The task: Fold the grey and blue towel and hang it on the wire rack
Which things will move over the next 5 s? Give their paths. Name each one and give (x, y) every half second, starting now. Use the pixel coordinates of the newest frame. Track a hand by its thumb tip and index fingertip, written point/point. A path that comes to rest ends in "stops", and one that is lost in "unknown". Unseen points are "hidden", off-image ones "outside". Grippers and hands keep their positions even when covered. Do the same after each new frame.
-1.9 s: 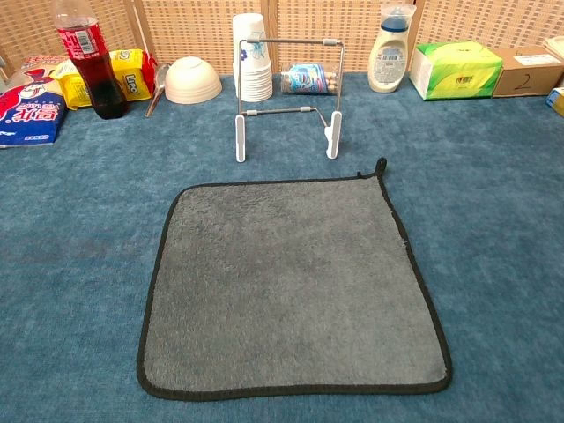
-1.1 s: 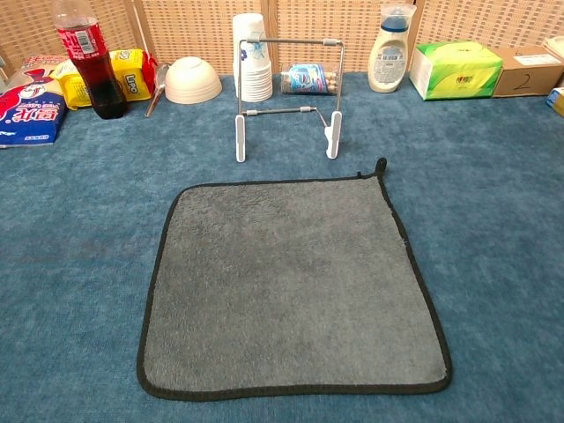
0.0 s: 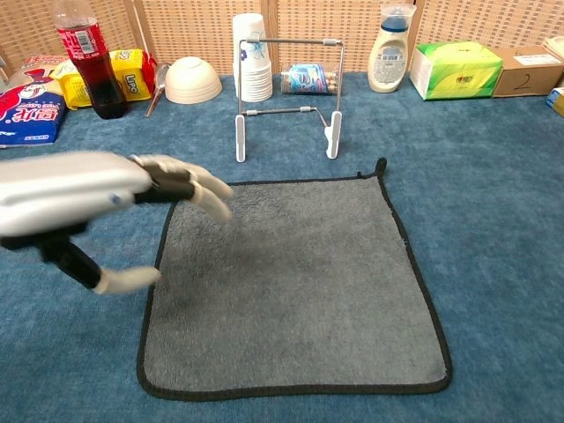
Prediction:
left robot hand: (158, 274)/(229, 218) (236, 311)/(293, 236) (275, 339)/(325, 261) (293, 375)/(344, 292) (296, 386)/(345, 304) (300, 386)/(348, 304) (301, 387)/(350, 305) (299, 378)/(347, 295) (295, 364)/(348, 282) (286, 353)/(349, 278) (276, 343)/(340, 278)

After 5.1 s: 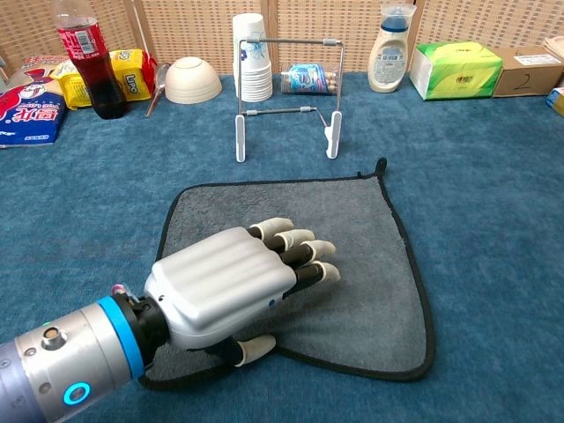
grey and blue towel: (287, 278) (287, 279) (287, 278) (286, 277) (286, 261) (288, 245) (289, 237) stops
left robot hand: (274, 341)/(337, 278) (274, 345)/(321, 299) (271, 336)/(297, 305) (272, 326)/(278, 308) (272, 272)/(279, 257) (274, 232)/(281, 219) (279, 217)/(287, 204) (277, 217)/(288, 201) (268, 221)/(293, 192) (250, 229)/(280, 195) (240, 225)/(266, 196)

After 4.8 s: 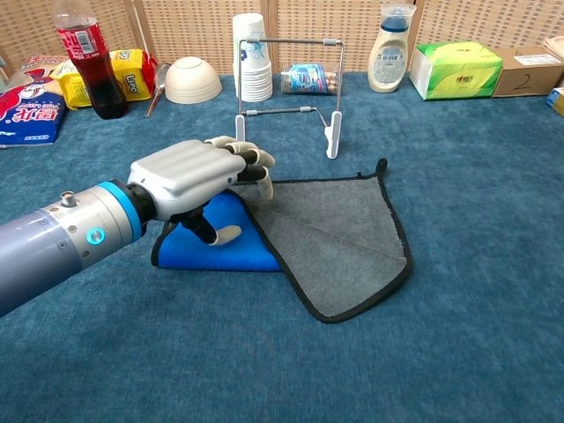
left robot hand: (239, 230)/(267, 197) (243, 218)/(263, 193) (227, 209)/(243, 188) (215, 204)/(225, 188) (210, 205)/(213, 192) (208, 203)/(206, 193) (206, 194)/(204, 186) (204, 190)/(205, 181) (209, 185)/(229, 148) (179, 178)/(210, 130) (57, 185)/(80, 132)

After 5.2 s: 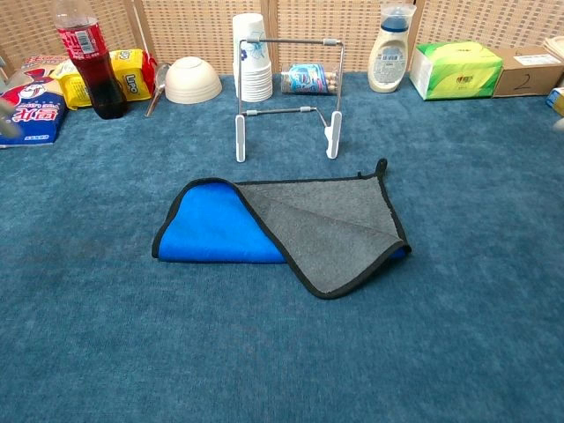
right robot hand: (562, 211)/(555, 128) (482, 256)/(422, 169) (443, 273)/(380, 187) (415, 272)/(349, 191) (398, 274)/(331, 195) (371, 276)/(305, 196) (345, 278)/(278, 193) (347, 258)/(289, 170) (353, 237)/(305, 151) (362, 222)/(323, 144) (387, 219)/(351, 156)

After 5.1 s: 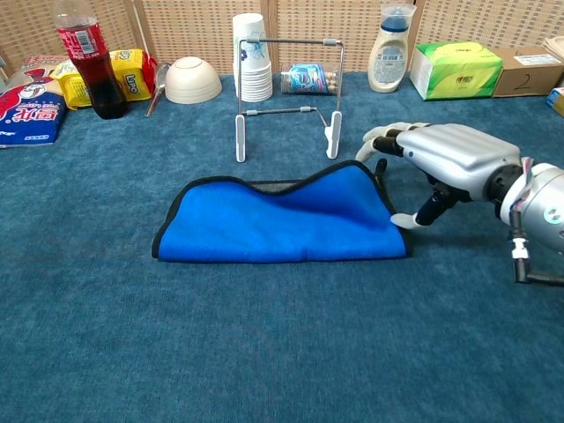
left robot hand: outside outside outside outside outside outside outside outside outside (0, 194)/(41, 135) (63, 194)/(123, 133)
right robot hand: (392, 219)/(357, 160) (409, 199)/(378, 137) (412, 209)/(378, 148) (400, 243)/(360, 189) (380, 249)/(340, 197) (375, 251)/(336, 203) (380, 240)/(341, 188) (402, 207)/(362, 150) (430, 180)/(394, 119) outside outside

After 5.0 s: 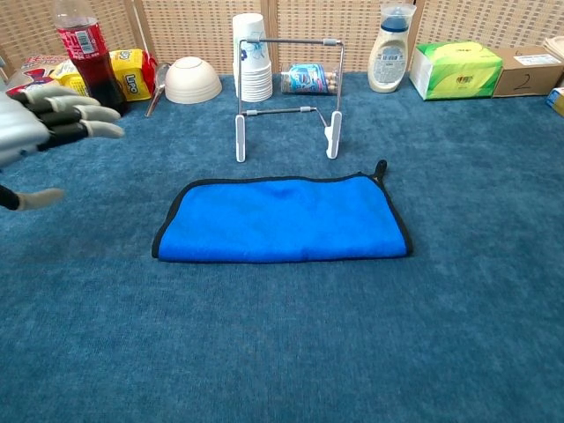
grey and blue towel: (283, 220) (283, 220) (283, 220) (283, 220) (283, 220) (283, 220) (283, 220) (284, 220) (287, 219) (285, 217) (276, 211)
left robot hand: (63, 194)/(123, 133) (103, 204)/(167, 149) (137, 219)/(201, 170) (156, 220)/(220, 174) (167, 217)/(231, 170) (167, 218)/(230, 170) (170, 220)/(235, 174) (183, 218)/(239, 180) (194, 216)/(224, 201) (194, 205)/(209, 198) (182, 182)/(193, 174)

